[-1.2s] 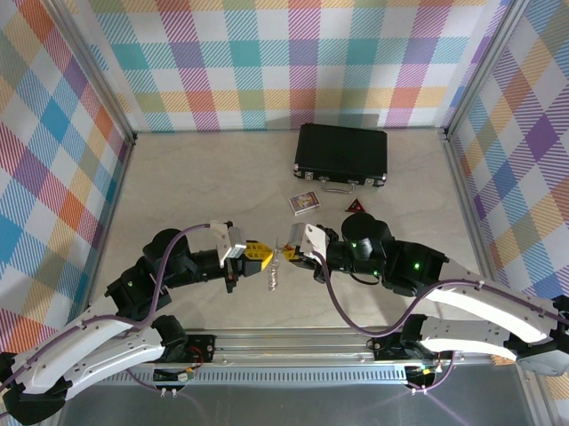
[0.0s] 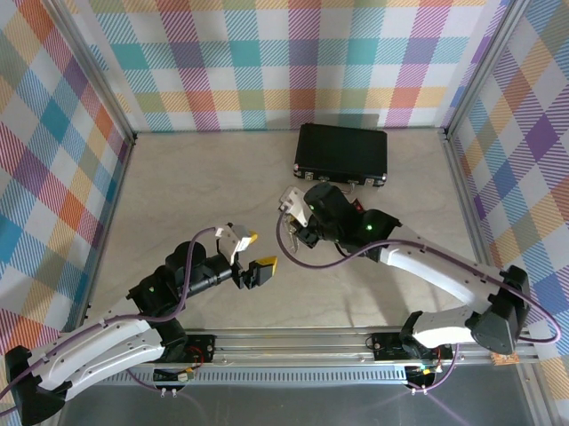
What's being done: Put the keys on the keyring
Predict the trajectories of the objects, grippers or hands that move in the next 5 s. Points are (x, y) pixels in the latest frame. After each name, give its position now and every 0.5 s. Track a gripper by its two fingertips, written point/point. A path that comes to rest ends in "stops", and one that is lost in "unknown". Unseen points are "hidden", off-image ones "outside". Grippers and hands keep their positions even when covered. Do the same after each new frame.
metal keyring holder with rings: (291, 233) (274, 227) (262, 223) (266, 226) (269, 227) (270, 235) (271, 243) (275, 248) (278, 251) stops
robot's left gripper: (258, 237)/(276, 258) (246, 236)/(268, 255) (244, 236)/(267, 255) (247, 237)/(269, 257) (247, 237)/(270, 257) (245, 236)/(268, 257) (244, 236)/(269, 258) (245, 237)/(270, 259) (242, 235)/(268, 256) (237, 232)/(265, 251) (222, 224)/(254, 236)
robot's right gripper: (294, 218)/(294, 217) (277, 210)/(277, 210) (267, 212)/(267, 212) (269, 216)/(269, 216) (280, 226)/(280, 225) (293, 240)/(293, 239) (299, 260)/(299, 260) (302, 272)/(302, 272) (305, 276)/(306, 276) (305, 274)/(312, 269) (316, 256)/(342, 238)

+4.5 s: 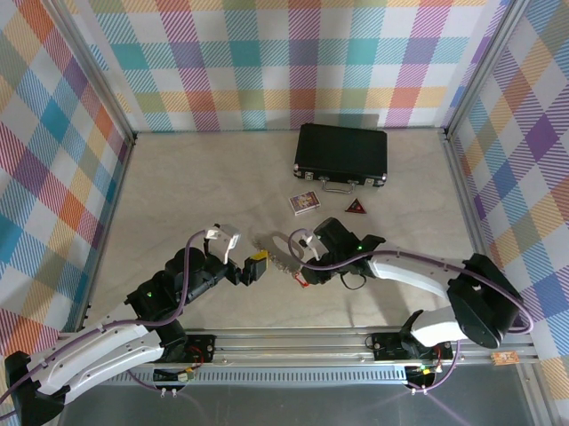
robot's left gripper: (238, 232)/(265, 251) (222, 224)/(254, 236) (189, 221)/(226, 223) (165, 231)/(200, 225) (161, 234)/(194, 226) (170, 221)/(202, 216) (171, 213)/(203, 208) stops
robot's right gripper: (305, 274)/(311, 269) (316, 256)/(341, 239) (353, 237)/(385, 228) (370, 235)/(405, 231) (382, 233)/(416, 234) (386, 217)/(418, 220) (386, 208)/(418, 211) (382, 200)/(412, 203) stops

